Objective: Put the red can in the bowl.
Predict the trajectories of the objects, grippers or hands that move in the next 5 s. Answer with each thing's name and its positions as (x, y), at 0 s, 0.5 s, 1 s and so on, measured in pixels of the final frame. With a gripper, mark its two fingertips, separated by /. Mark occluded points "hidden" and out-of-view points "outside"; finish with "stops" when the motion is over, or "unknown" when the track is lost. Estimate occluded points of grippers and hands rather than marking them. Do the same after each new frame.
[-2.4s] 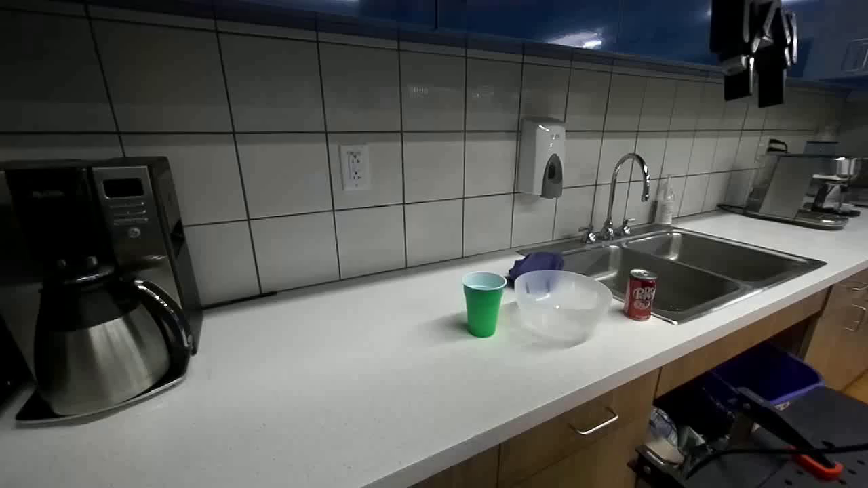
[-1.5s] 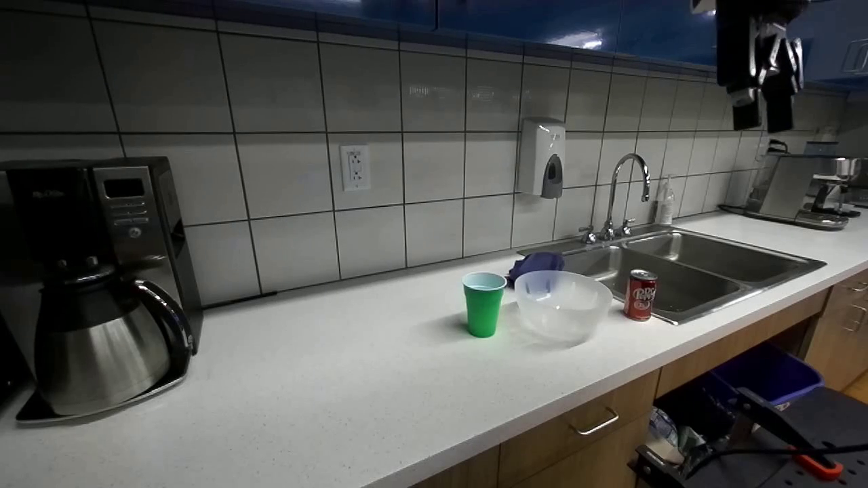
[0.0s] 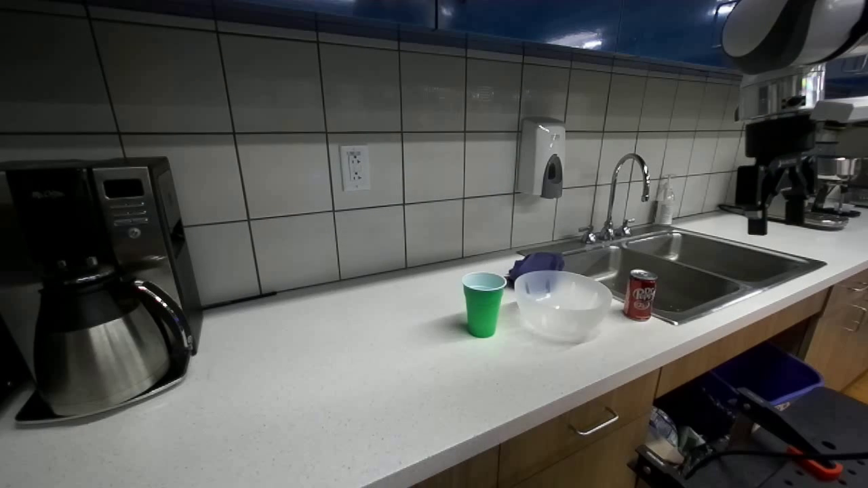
red soda can: (640, 294) (640, 294) (640, 294) (640, 294) (640, 294) (640, 294) (640, 294) (640, 294) (640, 294) (641, 295) (638, 272)
gripper: (793, 225)/(762, 235) (741, 235)/(711, 244) (710, 244)/(685, 253) (689, 250)/(668, 259) (669, 253)/(649, 262) (662, 264)/(642, 272) (656, 272)/(637, 281) (654, 278)/(635, 288) (653, 284)/(634, 294) (651, 289)/(639, 296) (654, 271)/(642, 277)

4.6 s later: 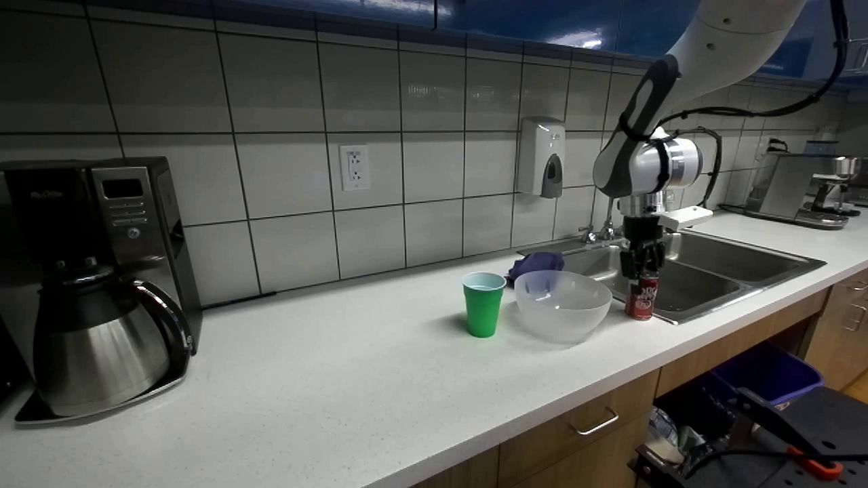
red soda can: (642, 296) (638, 266) (625, 239) (595, 232) (574, 245) (579, 268) (583, 282) (582, 295) (582, 303) (562, 302) (562, 301)
gripper: (652, 289)/(639, 295) (654, 263)/(641, 270) (639, 232)/(626, 237) (599, 222)/(588, 227) (579, 236)/(569, 240) (586, 261)/(578, 266) (590, 275)/(584, 283) (587, 286)/(582, 295) (588, 294)/(582, 304) (588, 283)/(580, 298) (599, 259)/(590, 271)

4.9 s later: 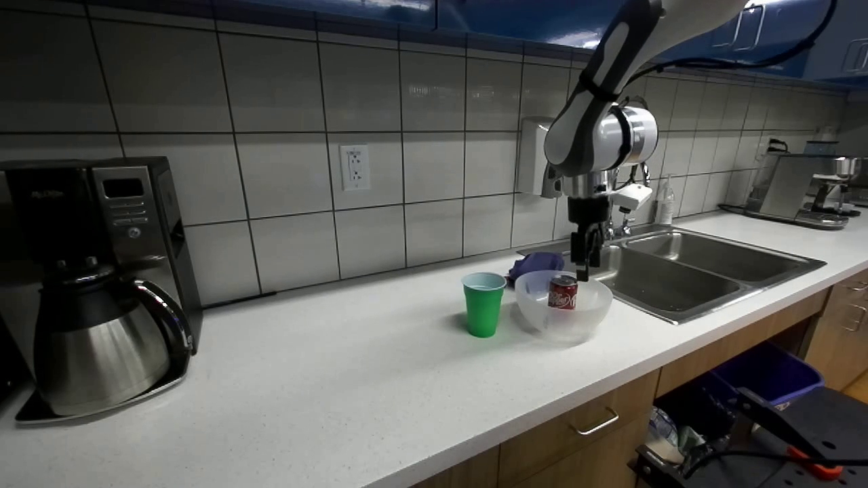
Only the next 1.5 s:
gripper: (593, 268)/(585, 281) (619, 240)/(608, 250) (640, 229)/(627, 237) (661, 223)/(648, 231)

